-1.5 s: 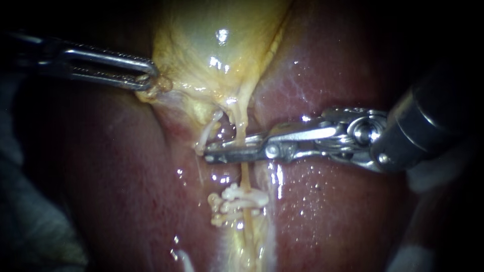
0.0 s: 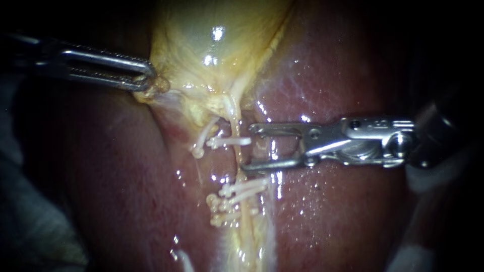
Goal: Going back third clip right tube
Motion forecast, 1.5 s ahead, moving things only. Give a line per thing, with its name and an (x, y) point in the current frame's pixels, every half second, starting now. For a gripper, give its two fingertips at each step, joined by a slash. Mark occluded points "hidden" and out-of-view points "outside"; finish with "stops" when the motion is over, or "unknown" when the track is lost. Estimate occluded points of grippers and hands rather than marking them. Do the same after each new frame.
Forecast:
yellow-green gallbladder: (214, 52) (214, 52) (219, 52) (225, 51)
left gripper: (155, 72)/(147, 86) (155, 72)/(147, 86) (165, 74)/(158, 88) (178, 76)/(171, 91)
right gripper: (250, 128)/(244, 167) (287, 118)/(281, 164) (296, 121)/(293, 170) (298, 128)/(297, 178)

